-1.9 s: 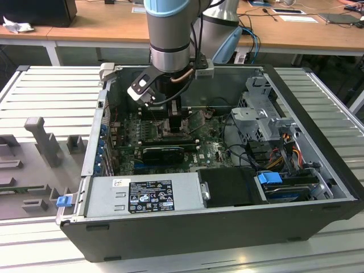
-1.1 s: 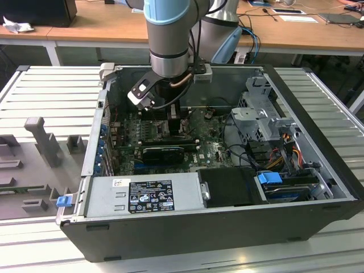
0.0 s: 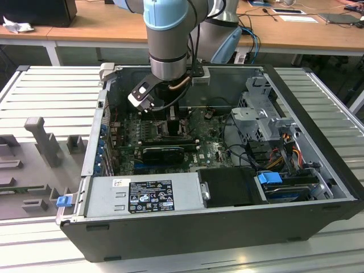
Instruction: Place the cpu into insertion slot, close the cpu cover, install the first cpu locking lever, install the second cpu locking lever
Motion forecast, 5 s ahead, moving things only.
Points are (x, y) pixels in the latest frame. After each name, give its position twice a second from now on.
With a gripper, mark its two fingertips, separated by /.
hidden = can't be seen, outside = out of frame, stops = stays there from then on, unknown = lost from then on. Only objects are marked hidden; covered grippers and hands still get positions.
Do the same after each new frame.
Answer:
gripper: (173, 136)/(172, 124) (173, 137)/(172, 125) (173, 137)/(172, 125) (173, 137)/(172, 123) (173, 136)/(172, 123) (173, 131)/(173, 123) (173, 128)/(173, 125) (173, 126)/(173, 126) (173, 125)/(173, 125) (173, 124)/(173, 124) (177, 124)/(177, 124)

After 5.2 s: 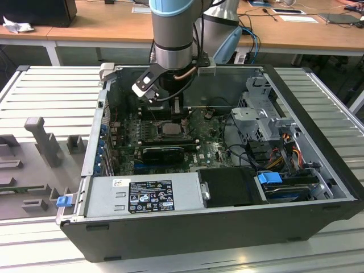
gripper: (177, 123)/(177, 123) (177, 120)/(177, 120) (178, 120)/(178, 120) (179, 119)/(179, 119) (181, 118)/(181, 118) (181, 116)/(181, 116) (182, 115)/(182, 115) (185, 114)/(185, 114) (186, 113)/(186, 113) (190, 113)/(190, 113) (193, 113)/(192, 113)

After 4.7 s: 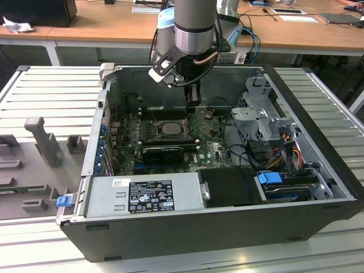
gripper: (191, 113)/(191, 113) (194, 113)/(194, 113) (196, 112)/(196, 112) (201, 112)/(200, 112) (205, 112)/(205, 112) (209, 112)/(209, 112) (208, 116)/(208, 116) (207, 116)/(207, 116) (206, 116)/(206, 116) (204, 116)/(204, 116) (202, 116)/(202, 116)

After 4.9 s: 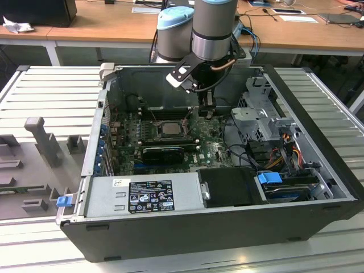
metal CPU socket cover: (190, 119) (189, 119) (188, 119) (187, 118) (186, 118) (185, 118) (184, 118) (180, 121) (172, 129) stops
gripper: (203, 116)/(203, 116) (201, 116)/(201, 116) (199, 116)/(199, 116) (197, 116)/(197, 116) (196, 117)/(196, 116) (194, 117)/(194, 116) (192, 117)/(192, 116) (190, 117)/(190, 116) (189, 117)/(189, 117) (187, 117)/(187, 117) (185, 117)/(185, 117)

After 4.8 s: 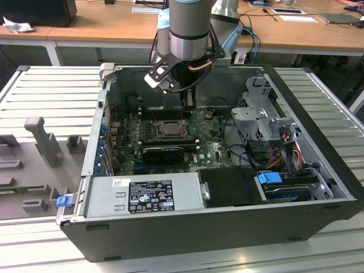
gripper: (186, 117)/(186, 117) (184, 117)/(184, 117) (181, 118)/(181, 118) (175, 122)/(175, 121) (172, 122)/(172, 122) (171, 120)/(171, 120) (171, 118)/(171, 118) (171, 117)/(171, 117) (171, 115)/(171, 115) (172, 112)/(172, 112) (171, 112)/(171, 112)

